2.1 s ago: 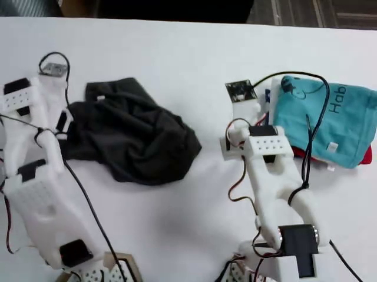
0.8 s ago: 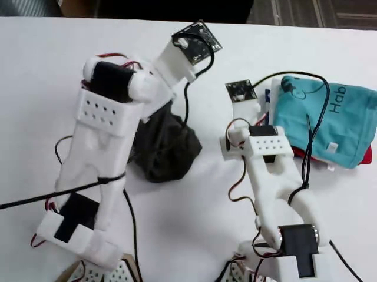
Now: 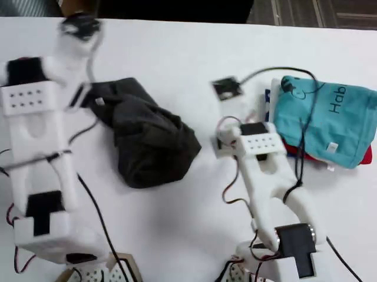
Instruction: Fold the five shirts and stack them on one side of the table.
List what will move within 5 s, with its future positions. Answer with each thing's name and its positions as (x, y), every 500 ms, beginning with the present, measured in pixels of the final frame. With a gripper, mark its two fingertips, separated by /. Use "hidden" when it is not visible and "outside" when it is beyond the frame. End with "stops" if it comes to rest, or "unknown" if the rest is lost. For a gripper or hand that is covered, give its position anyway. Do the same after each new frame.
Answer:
black shirt with white print: (148, 134) (148, 134) (150, 130) (166, 120) (179, 119) (183, 126) (187, 133) (161, 134) (143, 144) (138, 149) (137, 149)
left gripper: (89, 109)/(71, 106) (70, 122)/(52, 123) (62, 127)/(45, 129) (83, 113)/(65, 113) (105, 104)/(89, 103) (118, 104)/(109, 103) (131, 105)/(128, 103) (89, 119)/(86, 117) (75, 135)/(64, 130) (94, 120)/(77, 113) (119, 113)/(101, 106)
right gripper: (232, 146)/(246, 142) (175, 150)/(186, 142) (173, 130)/(178, 125) (218, 108)/(221, 106) (243, 111)/(246, 110) (250, 127)/(253, 125) (257, 142)/(260, 140) (243, 133)/(246, 130) (226, 136)/(230, 133) (219, 142)/(223, 139) (218, 143)/(221, 141)

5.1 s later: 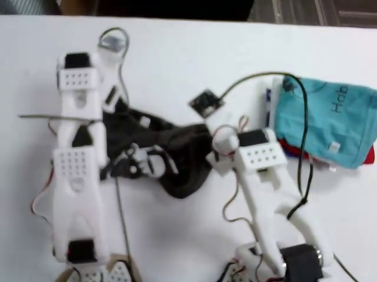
black shirt with white print: (137, 149) (137, 149) (140, 148) (142, 147) (145, 145) (148, 141) (153, 138) (144, 143) (141, 147) (141, 150) (144, 150)
left gripper: (124, 112)/(106, 106) (127, 111)/(114, 107) (109, 109)/(100, 107) (92, 108)/(86, 106) (74, 112)/(70, 111) (51, 140)/(48, 139) (49, 141)/(46, 140) (50, 138)/(46, 138) (51, 131)/(47, 131) (51, 123)/(48, 123) (52, 123)/(49, 123)
right gripper: (217, 143)/(221, 141) (217, 143)/(221, 141) (224, 135)/(227, 133) (230, 127)/(234, 125) (235, 117)/(238, 115) (230, 99)/(234, 97) (234, 85)/(238, 84) (205, 113)/(214, 109) (209, 147)/(221, 139) (223, 180)/(237, 168) (220, 166)/(231, 157)

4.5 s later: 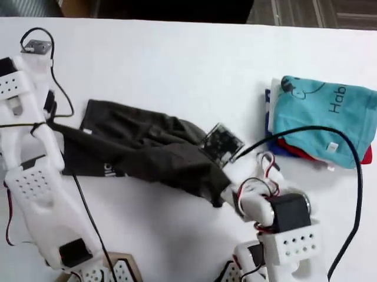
black shirt with white print: (141, 150) (144, 150) (146, 150) (146, 149) (142, 148) (140, 153) (140, 158) (142, 158) (142, 150) stops
left gripper: (51, 123)/(48, 123) (52, 123)/(49, 123) (53, 122)/(50, 122) (54, 122)/(51, 122) (54, 122)/(51, 122) (56, 125)/(53, 125) (59, 129)/(56, 129) stops
right gripper: (223, 180)/(237, 168) (220, 166)/(231, 157) (218, 151)/(224, 145) (216, 136)/(220, 132) (201, 139)/(208, 132) (173, 178)/(183, 165) (167, 209)/(174, 199) (173, 191)/(176, 186) (180, 131)/(183, 127) (170, 149)/(179, 138) (177, 131)/(187, 122)

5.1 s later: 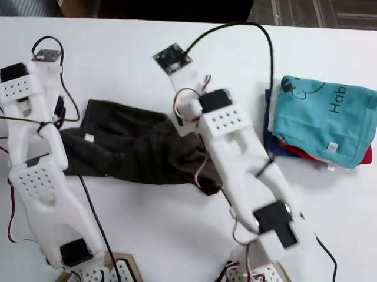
black shirt with white print: (141, 150) (141, 150) (141, 150) (143, 153) (152, 164) (154, 164) (154, 164) (152, 155) (148, 139) (147, 132) (148, 132)
right gripper: (180, 124)/(190, 117) (179, 122)/(188, 116) (179, 120)/(185, 116) (184, 133)/(189, 129) (206, 185)/(215, 177) (206, 166)/(224, 153) (193, 174)/(205, 162) (201, 161)/(208, 154) (211, 125)/(216, 121) (195, 122)/(206, 114) (195, 128)/(208, 116)

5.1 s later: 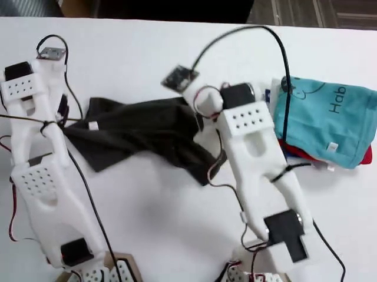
black shirt with white print: (148, 133) (148, 131) (148, 129) (149, 128) (150, 129) (150, 128) (155, 131) (160, 135) stops
right gripper: (196, 129)/(210, 117) (195, 135)/(210, 122) (195, 140)/(210, 127) (198, 145)/(212, 132) (213, 149)/(222, 140) (211, 130)/(216, 126) (209, 129)/(218, 122) (207, 133)/(221, 123) (199, 174)/(212, 160) (194, 194)/(203, 179) (196, 187)/(201, 180)

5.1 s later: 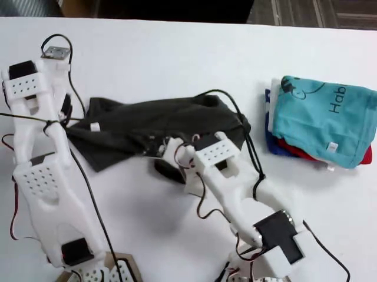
black shirt with white print: (160, 135) (160, 135) (160, 135) (160, 134) (162, 130) (166, 119) (170, 109) (175, 106) (191, 104) (211, 120) (209, 160)
left gripper: (66, 127)/(62, 127) (66, 127)/(62, 127) (66, 127)/(62, 127) (66, 127)/(62, 127) (64, 123)/(60, 123) (58, 110)/(54, 110) (52, 98)/(48, 98) (42, 96)/(38, 95) (30, 93)/(25, 92) (18, 103)/(12, 103) (6, 111)/(1, 111)
right gripper: (197, 185)/(200, 180) (197, 187)/(203, 179) (200, 190)/(206, 182) (199, 184)/(203, 179) (204, 161)/(207, 157) (222, 118)/(227, 114) (240, 74)/(246, 70) (255, 52)/(262, 49) (282, 34)/(290, 32) (322, 34)/(330, 34) (323, 61)/(333, 62)

